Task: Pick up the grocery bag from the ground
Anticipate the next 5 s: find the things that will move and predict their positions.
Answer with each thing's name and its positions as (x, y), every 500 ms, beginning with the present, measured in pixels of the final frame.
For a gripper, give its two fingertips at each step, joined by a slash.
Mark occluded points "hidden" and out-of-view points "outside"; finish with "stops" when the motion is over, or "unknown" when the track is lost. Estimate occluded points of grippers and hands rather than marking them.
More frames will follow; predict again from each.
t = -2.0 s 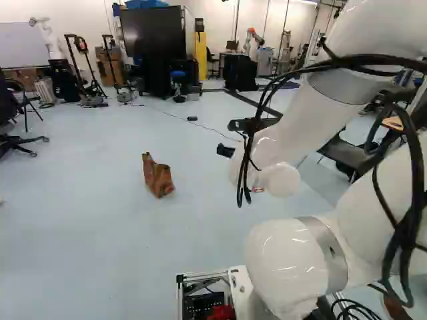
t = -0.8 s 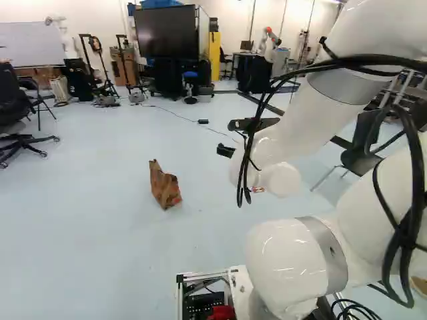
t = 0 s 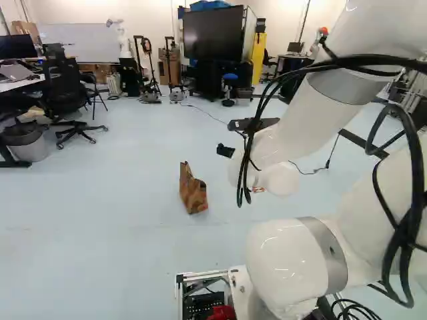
brown paper grocery bag: (193, 191) (197, 201) (198, 211) stops
robot's right gripper: (221, 145)/(250, 144) (221, 145)/(250, 144) (219, 150)/(247, 148) (214, 158)/(239, 155) (207, 165)/(230, 158) (205, 167)/(226, 160) (203, 168)/(223, 162) (198, 172)/(217, 165) (193, 177)/(211, 169) (189, 182)/(206, 174) (189, 187)/(205, 178)

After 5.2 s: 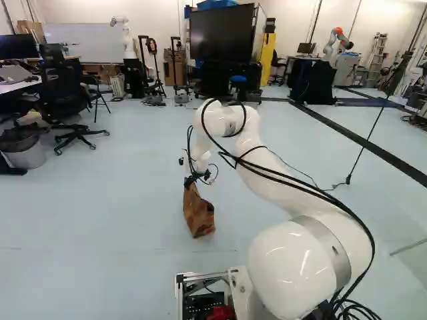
robot's right gripper: (189, 189)/(205, 180) (189, 193)/(205, 184) (190, 199)/(205, 189) (190, 202)/(203, 192) (196, 199)/(198, 198) (197, 198)/(197, 197) (197, 200)/(197, 200) (196, 202)/(197, 201) (193, 202)/(194, 202) (187, 199)/(188, 199) (188, 195)/(189, 195)

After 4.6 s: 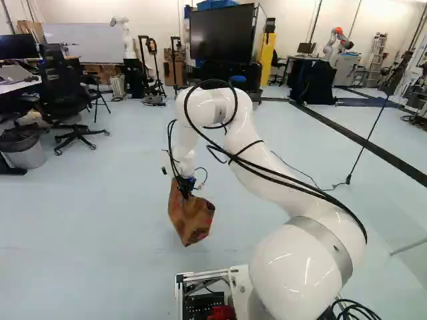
brown paper grocery bag: (190, 215) (191, 211) (191, 210) (194, 209) (197, 208) (200, 206) (204, 201) (209, 189) (217, 173) (227, 160) (233, 156)
robot's right gripper: (187, 199)/(188, 198) (189, 195)/(189, 194) (189, 193)/(190, 192) (190, 191)/(191, 191) (193, 190)/(193, 189) (198, 189)/(199, 189) (200, 187)/(201, 187) (204, 179)/(205, 178) (213, 164)/(214, 164) (225, 151)/(226, 151) (232, 145)/(233, 145)

